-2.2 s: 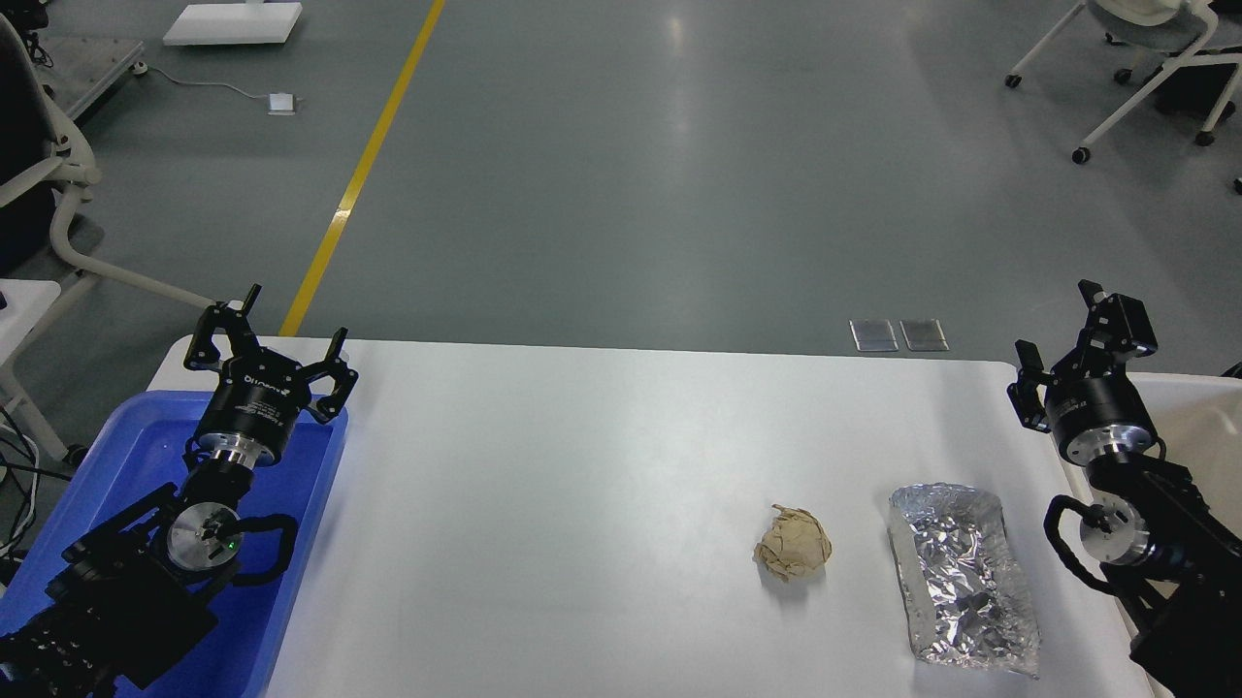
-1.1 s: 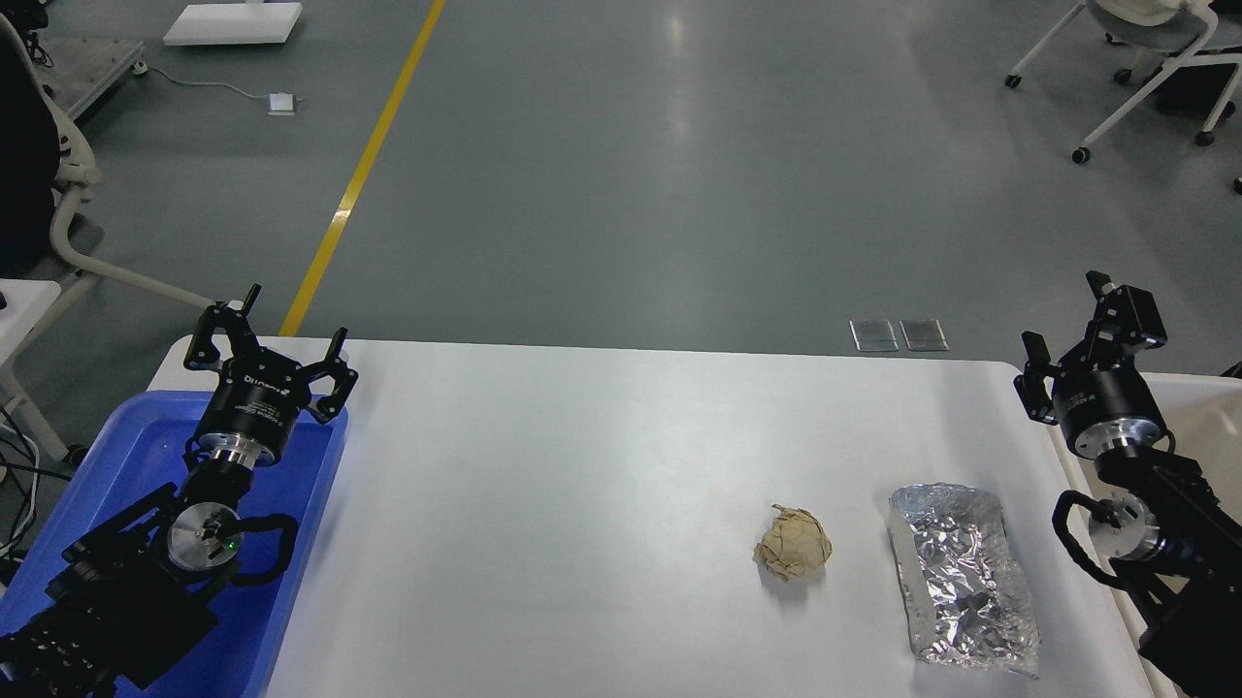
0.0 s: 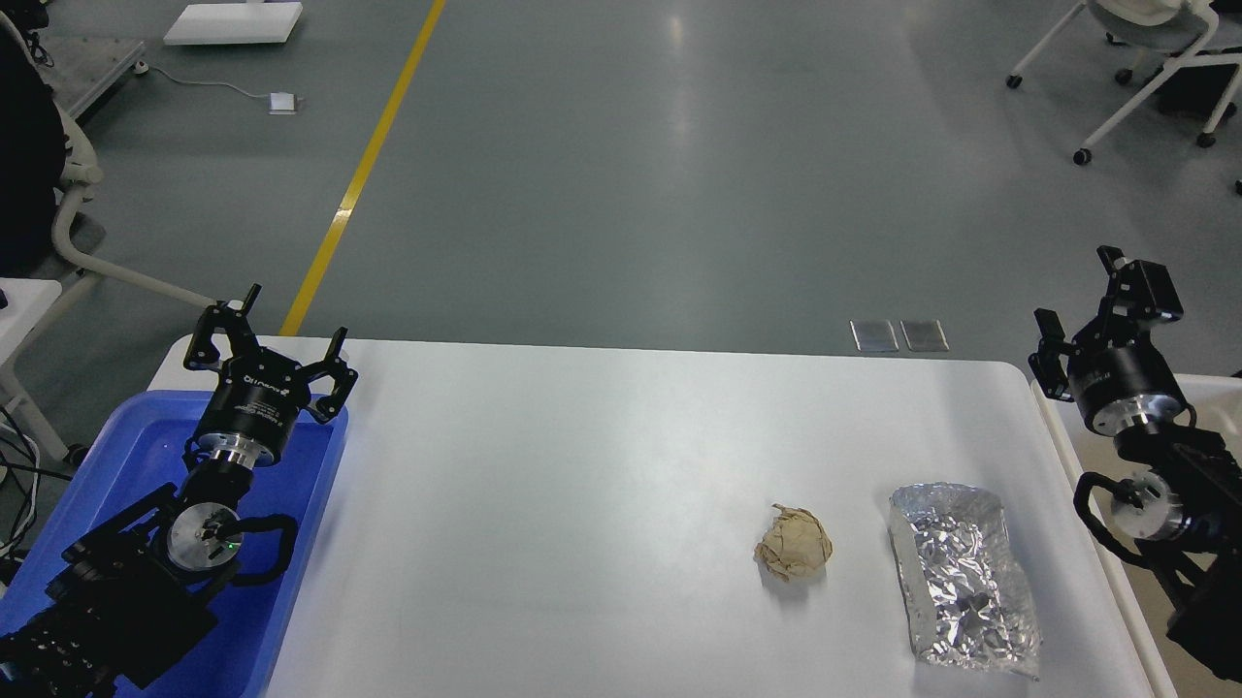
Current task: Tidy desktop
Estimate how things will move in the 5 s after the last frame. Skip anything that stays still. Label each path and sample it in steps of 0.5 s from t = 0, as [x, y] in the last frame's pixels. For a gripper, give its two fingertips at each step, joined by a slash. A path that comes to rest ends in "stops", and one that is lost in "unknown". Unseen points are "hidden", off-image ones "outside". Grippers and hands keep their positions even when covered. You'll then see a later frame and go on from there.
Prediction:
robot's right gripper: [1126, 240]/[1065, 298] [1158, 195]/[1131, 263] [1045, 298]/[1096, 331] [1014, 439]/[1078, 439] [1002, 511]/[1062, 506] [972, 543]/[1024, 534] [963, 555]/[1011, 544] [970, 560]/[1006, 551] [972, 562]/[1003, 554] [987, 567]/[987, 567] [989, 563]/[989, 563]

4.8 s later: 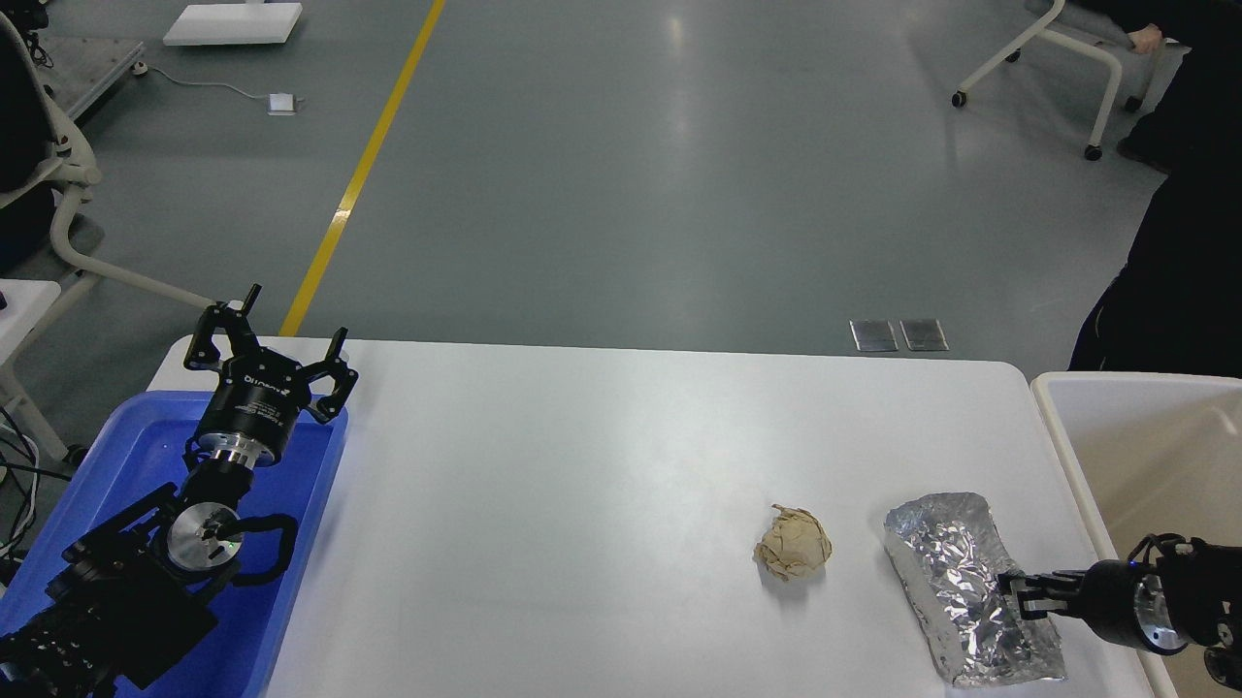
crumpled aluminum foil tray: [972, 589] [963, 554] [983, 454] [1060, 342] [1127, 264] hidden hidden [1238, 448] [1226, 501] [1201, 523] [1181, 545]
robot's right gripper: [988, 567]/[988, 567] [988, 551]/[988, 551] [1007, 437]/[1007, 437] [1100, 311]/[1100, 311] [1161, 273]/[1161, 273] outside outside outside outside outside outside

